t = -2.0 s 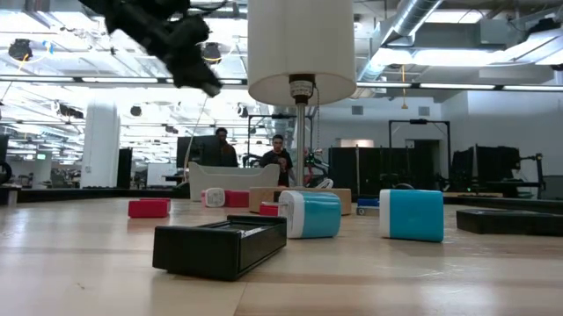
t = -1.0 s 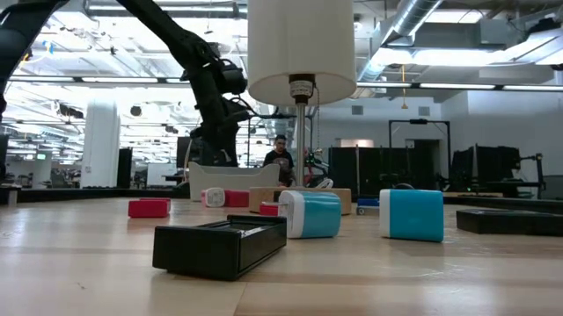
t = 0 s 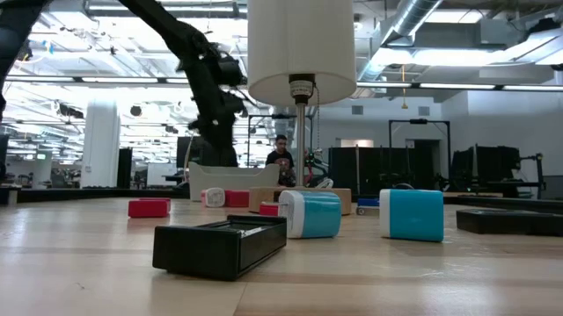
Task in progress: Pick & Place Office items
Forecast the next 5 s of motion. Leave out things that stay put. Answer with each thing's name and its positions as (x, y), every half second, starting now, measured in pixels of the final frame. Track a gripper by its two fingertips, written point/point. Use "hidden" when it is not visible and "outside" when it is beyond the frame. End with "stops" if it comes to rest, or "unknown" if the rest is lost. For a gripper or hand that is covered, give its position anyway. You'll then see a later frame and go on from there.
pink and white charger: (213, 197) (213, 197) (213, 197) (213, 197) (213, 197) (213, 197) (213, 197) (213, 197) (207, 197) (193, 183) (202, 132)
robot's left gripper: (222, 144)/(229, 142) (150, 97)/(150, 88) (142, 131)/(102, 122) (205, 159)/(171, 170) (213, 159)/(195, 169) (202, 143)/(181, 161) (214, 168)/(191, 189) (224, 184)/(202, 202) (212, 193)/(198, 205) (197, 178)/(186, 186) (202, 116)/(204, 116)

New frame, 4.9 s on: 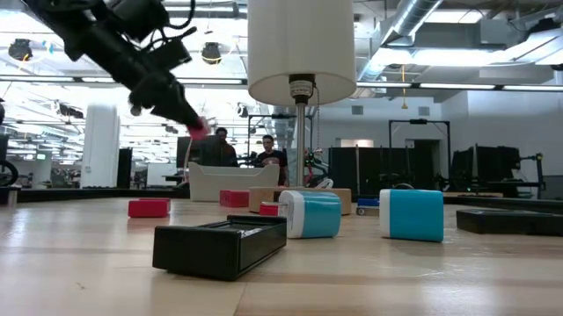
pink and white charger: (199, 129) (215, 142) (230, 154) (224, 154) hidden hidden hidden hidden hidden hidden hidden
red rectangular box: (234, 198) (234, 198) (234, 198) (234, 198) (234, 198) (234, 198) (234, 198) (234, 198) (233, 198) (221, 198) (179, 198)
robot's left gripper: (202, 121)/(201, 123) (220, 121)/(226, 116) (229, 149)/(236, 145) (223, 149)/(231, 145) (220, 125)/(230, 119) (204, 126)/(204, 126) (221, 160)/(221, 160) (233, 174)/(233, 174) (230, 183)/(230, 183) (209, 192)/(209, 192) (160, 186)/(160, 186)

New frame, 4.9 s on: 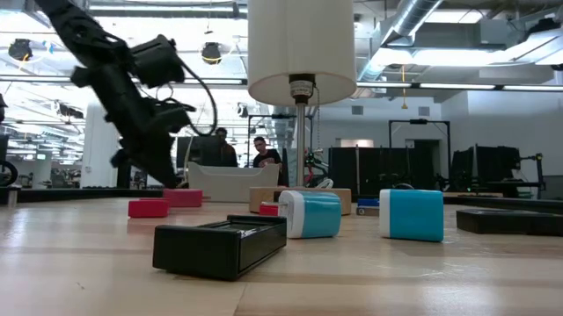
red rectangular box: (183, 198) (162, 198) (162, 198) (162, 198) (162, 198) (161, 198) (174, 146) (188, 120) (208, 136) (221, 147) (221, 153)
robot's left gripper: (168, 186)/(168, 186) (149, 146)/(150, 143) (149, 155)/(161, 146) (141, 179)/(167, 174) (144, 194)/(168, 195) (148, 200)/(162, 202) (162, 150)/(177, 143) (184, 123)/(197, 112) (215, 136)/(227, 127) (215, 156)/(229, 149) (214, 158)/(228, 151)

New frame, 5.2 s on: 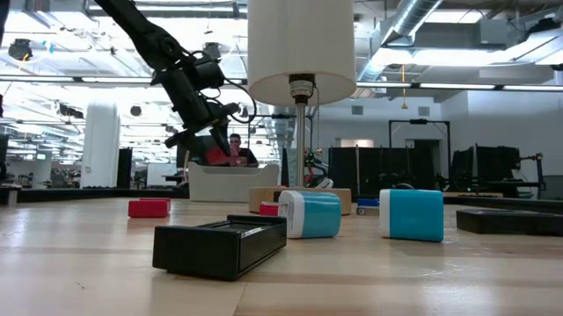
teal and white charger: (412, 215) (412, 215) (412, 215) (412, 215) (412, 215) (412, 215) (412, 215) (410, 215) (408, 214) (403, 214) (395, 214)
robot's left gripper: (213, 158)/(229, 150) (215, 155)/(230, 147) (189, 103)/(196, 93) (149, 30)/(144, 6) outside outside outside outside outside outside outside
robot's right gripper: outside outside outside outside outside outside (439, 97)/(460, 108) (395, 188)/(417, 175) (401, 224)/(420, 207) (381, 232)/(404, 219) (402, 237)/(417, 227)

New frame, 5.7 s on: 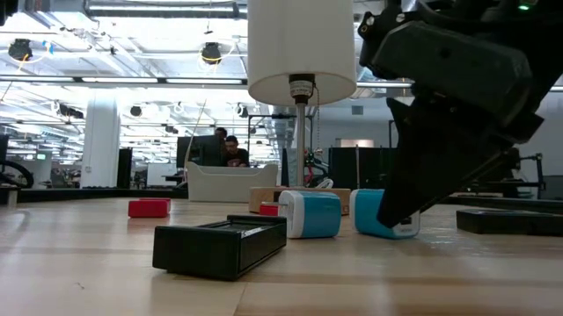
teal and white charger: (384, 213) (392, 206) (436, 176) hidden hidden hidden hidden hidden hidden hidden (186, 29)
robot's left gripper: outside outside outside outside outside outside outside outside outside outside (179, 31)/(184, 24)
robot's right gripper: (369, 228)/(390, 221) (386, 230)/(405, 228) (397, 69)/(427, 117) outside outside outside outside outside outside outside outside

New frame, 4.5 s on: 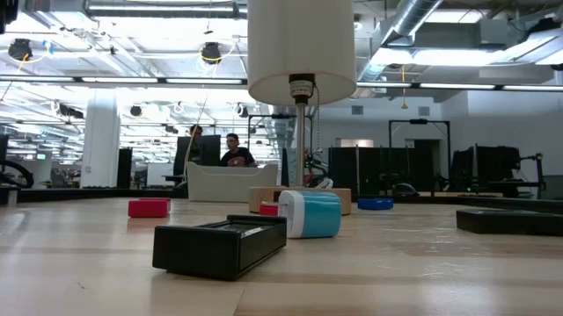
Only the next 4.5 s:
teal and white charger: hidden (186, 29) (217, 92) (237, 147) (234, 157) hidden hidden hidden hidden hidden
robot's left gripper: outside (179, 31)/(184, 24) (213, 94)/(218, 87) (233, 143)/(239, 138) (227, 157)/(235, 152) (228, 155)/(237, 149) (205, 101)/(210, 93) (117, 11)/outside (108, 3)/outside outside
robot's right gripper: outside outside outside outside outside outside outside outside (301, 92)/(298, 98) (302, 167)/(298, 161)

